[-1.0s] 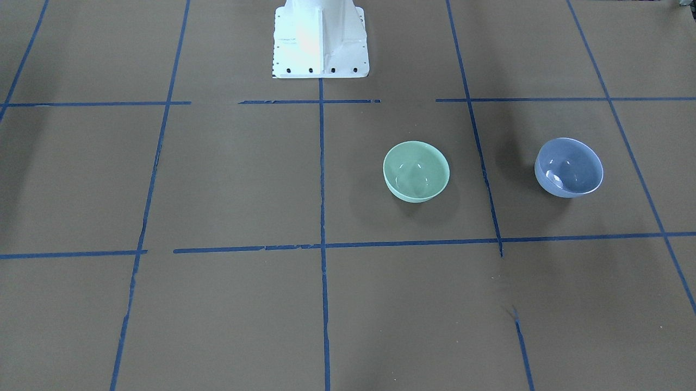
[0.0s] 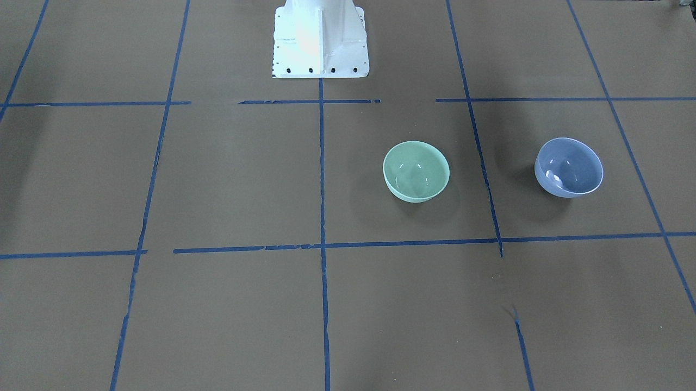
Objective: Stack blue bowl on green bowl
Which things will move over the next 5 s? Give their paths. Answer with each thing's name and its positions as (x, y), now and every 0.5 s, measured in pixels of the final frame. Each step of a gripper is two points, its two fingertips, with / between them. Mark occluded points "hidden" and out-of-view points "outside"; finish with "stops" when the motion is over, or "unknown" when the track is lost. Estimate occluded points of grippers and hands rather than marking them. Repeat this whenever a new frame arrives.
blue bowl: (569, 167) (569, 167) (569, 167) (569, 167) (569, 167) (568, 166) (564, 162) (582, 133) (569, 113) (538, 105) (470, 126)
robot's left gripper: outside outside/(685, 135) (655, 149)/(621, 149) (624, 161)/(591, 161) (613, 165)/(580, 164) (601, 167)/(580, 166) (586, 165)/(585, 165) (605, 139)/(603, 139) (642, 106)/(640, 106) (550, 102)/(549, 102) (471, 131)/(469, 131)

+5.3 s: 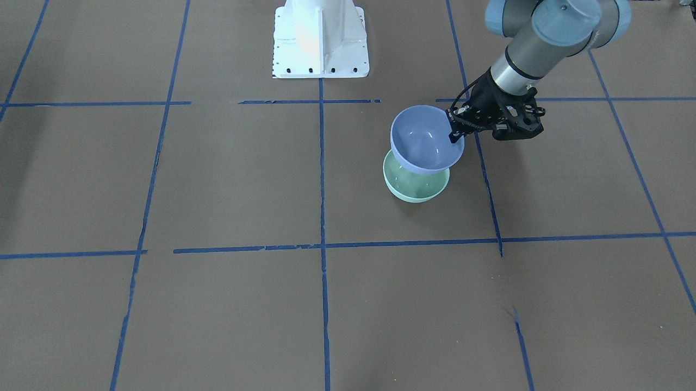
blue bowl: (426, 140) (423, 148) (420, 155) (419, 159) (418, 163) stops
robot's left gripper: (454, 139)/(452, 139) (450, 146)/(448, 146) (447, 153)/(445, 153) (459, 153)/(439, 153) (493, 160)/(457, 157) (617, 178)/(570, 168) outside/(689, 159) outside outside outside outside

